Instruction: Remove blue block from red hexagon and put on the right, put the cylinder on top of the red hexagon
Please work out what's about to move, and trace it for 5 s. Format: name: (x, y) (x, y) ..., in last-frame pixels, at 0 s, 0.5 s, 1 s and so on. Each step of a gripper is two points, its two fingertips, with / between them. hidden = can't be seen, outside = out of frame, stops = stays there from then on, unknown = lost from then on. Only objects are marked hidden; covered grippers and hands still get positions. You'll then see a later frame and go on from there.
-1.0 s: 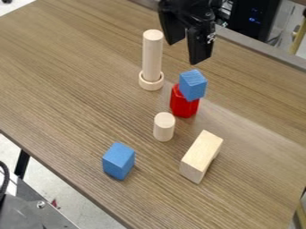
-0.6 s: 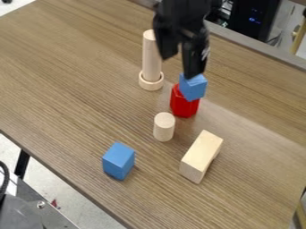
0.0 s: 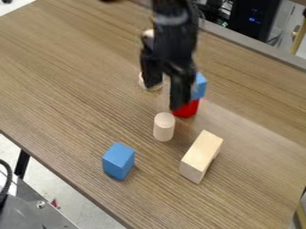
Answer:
blue cube: (193, 85) hidden hidden hidden (204, 91) (219, 135) stops
red hexagonal block: (185, 100) (193, 99) (198, 98) stops
short wooden cylinder: (164, 127) (164, 127) (164, 127) (163, 127) (163, 128) (162, 128) (163, 125) (182, 92) (193, 74) (196, 72) (197, 74)
wooden arch block: (201, 156) (201, 156) (201, 156) (201, 159) (199, 164) stops
black robot gripper: (153, 85)/(179, 106) (171, 104)/(194, 128) (178, 111)/(196, 129) (174, 113)/(193, 132) (167, 114)/(189, 139) (154, 120)/(169, 140) (155, 121)/(168, 137) (173, 90)/(188, 105) (183, 72)/(199, 87) (186, 70)/(202, 85) (188, 72)/(203, 87)

